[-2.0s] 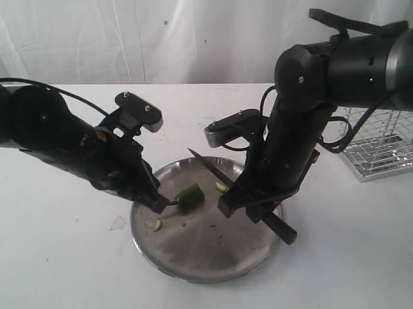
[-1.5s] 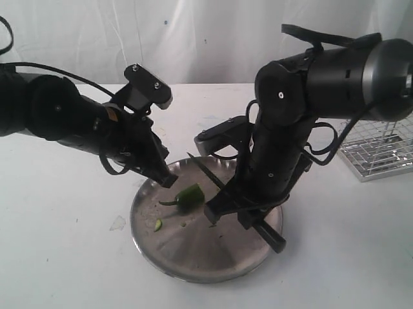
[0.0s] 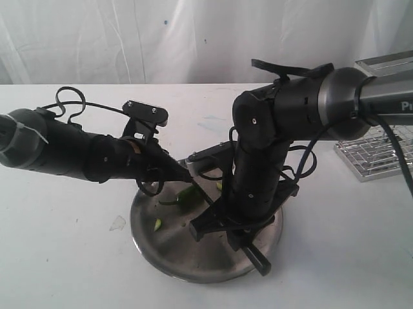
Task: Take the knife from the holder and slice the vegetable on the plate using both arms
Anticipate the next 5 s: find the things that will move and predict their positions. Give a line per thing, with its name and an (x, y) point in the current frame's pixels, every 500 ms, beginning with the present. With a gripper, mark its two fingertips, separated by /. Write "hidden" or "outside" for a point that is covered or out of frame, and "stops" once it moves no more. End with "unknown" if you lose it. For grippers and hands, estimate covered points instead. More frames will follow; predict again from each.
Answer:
black knife: (225, 220) (223, 220) (222, 221) (221, 221) (222, 222) (222, 225) (219, 226) stops
robot's left gripper: (173, 163)/(175, 164) (176, 159)/(178, 159) (176, 158)/(178, 158) (197, 146)/(199, 145) (212, 153)/(213, 152) (202, 163)/(204, 163) (191, 170)/(192, 170) (192, 176)/(194, 176) (190, 168)/(192, 168) (190, 169)/(192, 169) (191, 172)/(193, 172)
robot's right gripper: (232, 248)/(242, 243) (228, 246)/(238, 241) (227, 249)/(237, 244) (227, 249)/(237, 244) (227, 249)/(237, 244) (227, 253)/(237, 249) (226, 252)/(236, 248) (226, 255)/(236, 250) (229, 260)/(238, 255) stops

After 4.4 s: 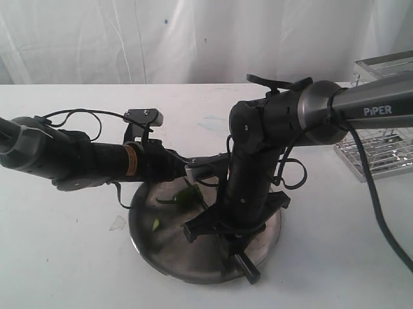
black knife: (219, 227) (219, 227) (219, 227) (223, 231) (229, 237) (236, 236) (251, 214) (259, 202) (277, 158) (247, 178) (229, 201)
robot's left gripper: (191, 165)/(193, 165) (192, 171)/(194, 171) (192, 174)/(193, 174) (198, 184)/(199, 184) (200, 185)/(201, 185) (182, 130)/(183, 130) (121, 118)/(123, 118) (48, 125)/(51, 125) outside (40, 145)/(42, 144) (45, 142)/(48, 142)
robot's right gripper: (228, 260)/(238, 256) (228, 260)/(238, 256) (228, 260)/(238, 256) (231, 264)/(240, 260) (242, 274)/(252, 269) (244, 272)/(254, 268) (259, 248)/(268, 242) (273, 234)/(282, 229) (286, 185)/(295, 181) (246, 205)/(254, 203) (231, 228)/(238, 226)

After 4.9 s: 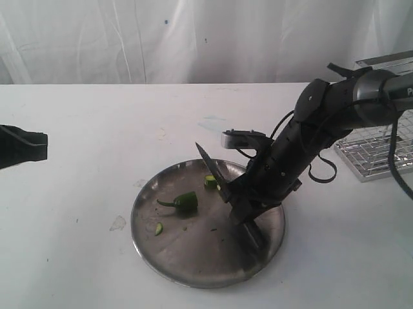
black knife: (230, 198) (225, 210) stops
robot's left gripper: (46, 142)/(48, 142) (45, 142)/(47, 141) (45, 141)/(47, 141) (45, 140)/(47, 140) (42, 138)/(44, 138) (23, 149)/(25, 148) outside outside outside outside outside
robot's right gripper: (231, 224)/(238, 222) (228, 229)/(239, 227) (227, 229)/(239, 227) (222, 223)/(238, 220) (285, 124)/(286, 124) outside outside outside outside stops

